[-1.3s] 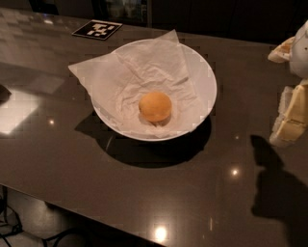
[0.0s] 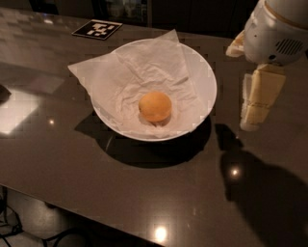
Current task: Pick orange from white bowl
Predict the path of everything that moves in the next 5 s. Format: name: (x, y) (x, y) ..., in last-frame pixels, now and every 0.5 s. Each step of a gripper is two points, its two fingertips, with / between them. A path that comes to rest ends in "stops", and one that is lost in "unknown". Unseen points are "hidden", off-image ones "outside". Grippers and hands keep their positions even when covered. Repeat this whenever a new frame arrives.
robot gripper with yellow fingers: (248, 128)/(229, 54) (225, 123)/(207, 50) (202, 118)/(185, 47) (179, 117)/(168, 53) (166, 116)/(160, 61) (163, 117)/(158, 68) (159, 117)/(157, 75) (156, 122)/(155, 83) (155, 126)/(154, 89) (157, 126)/(157, 93) (156, 123)/(156, 98)

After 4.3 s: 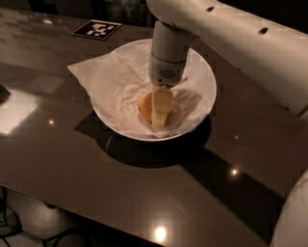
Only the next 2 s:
orange: (155, 107) (155, 107) (155, 100) (154, 91) (154, 82)
robot gripper with yellow fingers: (158, 127)/(157, 92) (156, 124)/(156, 96) (156, 118)/(156, 90) (157, 111)/(157, 77) (157, 104)/(157, 65)

